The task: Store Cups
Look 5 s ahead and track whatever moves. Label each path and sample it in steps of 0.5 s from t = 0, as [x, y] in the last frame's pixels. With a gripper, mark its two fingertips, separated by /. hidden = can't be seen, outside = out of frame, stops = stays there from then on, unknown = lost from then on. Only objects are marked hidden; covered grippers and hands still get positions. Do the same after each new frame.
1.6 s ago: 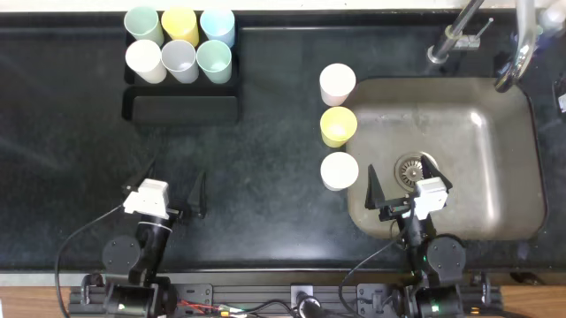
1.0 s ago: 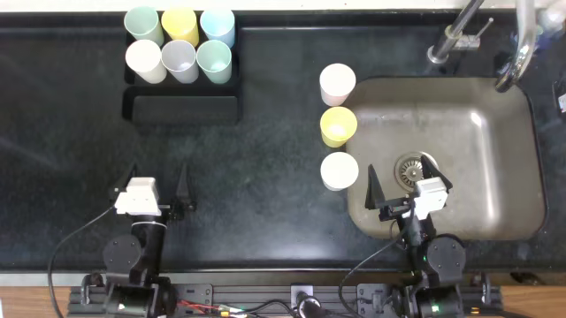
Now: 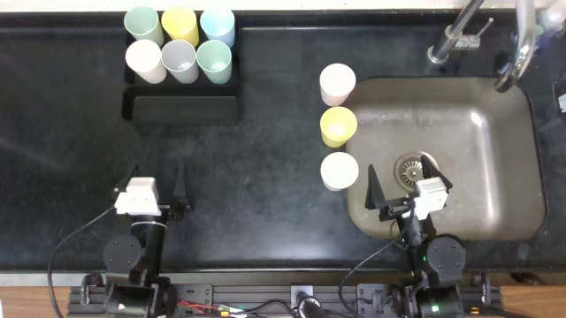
pink cup: [337, 85] [337, 85] [337, 85] [337, 85] [337, 85] [337, 85] [313, 68] [210, 23] [129, 69] [130, 87] [137, 95]
robot's left gripper: [136, 162]/[178, 162] [117, 128]/[171, 130] [203, 17]/[263, 31] [282, 40]/[331, 39] [302, 76]/[344, 69] [316, 83]/[327, 81] [314, 71]/[314, 71] [144, 22]/[144, 22] [106, 79]/[106, 78] [112, 94]/[112, 94] [118, 98]/[118, 98]

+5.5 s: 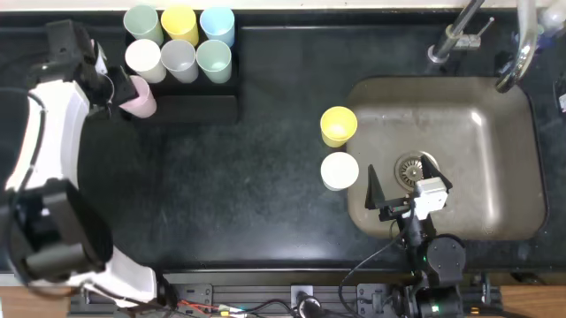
yellow cup: [338, 126] [338, 126] [338, 126] [337, 125] [294, 103] [225, 67] [166, 94] [175, 95] stops
robot's left gripper: [104, 97]/[129, 84] [192, 52]/[232, 47] [287, 118]/[323, 121] [310, 121]/[325, 122] [320, 112]/[320, 112] [199, 66]/[199, 66] [159, 108]/[159, 108] [169, 106]/[169, 105] [169, 109]/[169, 108] [173, 110]/[173, 109] [172, 113]/[173, 105]

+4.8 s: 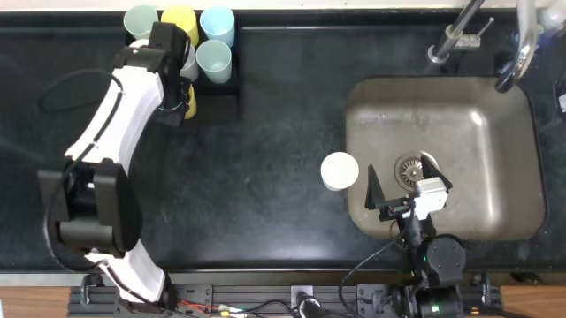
robot's left gripper: [172, 112]/[173, 107] [165, 110]/[168, 97] [93, 14]/outside [67, 102]/[130, 98] [121, 152]/[171, 154] [138, 161]/[182, 162] stops
robot's right gripper: [375, 166]/[423, 158] [375, 166]/[423, 158] [375, 166]/[423, 158] [374, 167]/[423, 158] [375, 166]/[423, 158] [375, 166]/[423, 158] [375, 166]/[423, 158] [375, 166]/[423, 158] [375, 166]/[423, 158] [381, 174]/[429, 174] [359, 173]/[404, 168]

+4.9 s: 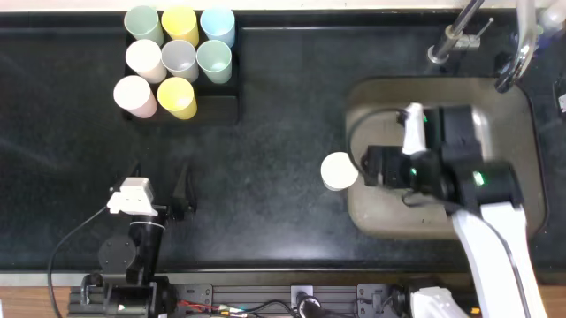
white cup: [339, 171] [339, 171] [313, 137] [288, 103] [257, 85] [226, 93] [223, 96] [221, 99] [218, 97] stops
robot's right gripper: [366, 167]/[413, 164] [354, 183]/[393, 177] [359, 174]/[368, 172] [335, 136]/[335, 136] [264, 69]/[265, 69] [245, 90]/[245, 90] [243, 95]/[243, 95] [241, 98]/[242, 97] [234, 100]/[242, 98] [229, 85]/[256, 76] [329, 39]/[385, 25]

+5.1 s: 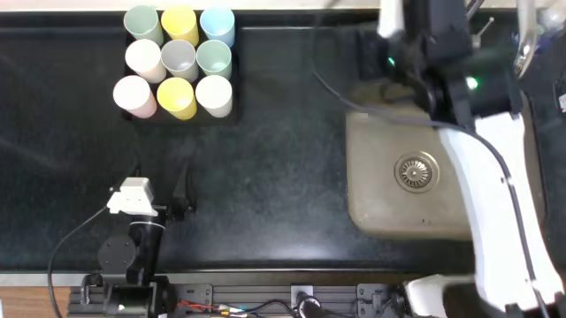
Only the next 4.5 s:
robot's right gripper: [344, 50]/[400, 38] [391, 116]/[449, 107] [383, 160]/[436, 152] [384, 157]/[435, 152] [385, 162]/[435, 159] stops

